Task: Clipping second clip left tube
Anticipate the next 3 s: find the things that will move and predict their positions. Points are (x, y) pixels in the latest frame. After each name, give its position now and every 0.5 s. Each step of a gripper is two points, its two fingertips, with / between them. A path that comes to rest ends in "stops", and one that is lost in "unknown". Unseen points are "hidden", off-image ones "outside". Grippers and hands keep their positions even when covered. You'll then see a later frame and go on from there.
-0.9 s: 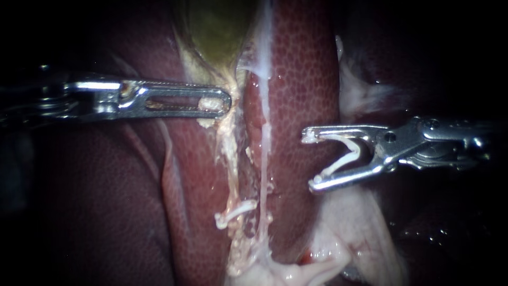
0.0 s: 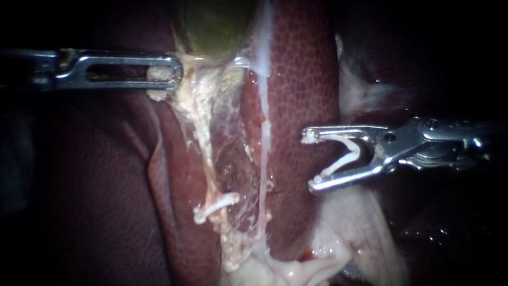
open white surgical clip: (335, 156) (303, 163) (272, 169) (240, 176) (227, 181) (218, 207) (208, 208)
closed white surgical clip: (216, 207) (215, 208) (215, 208) (214, 208) (210, 208) (208, 211) (203, 211)
right gripper: (302, 133)/(310, 188) (273, 141)/(278, 194) (243, 149)/(247, 200) (214, 156)/(216, 206) (203, 160)/(201, 211) (190, 188)/(196, 236) (179, 190)/(187, 238)

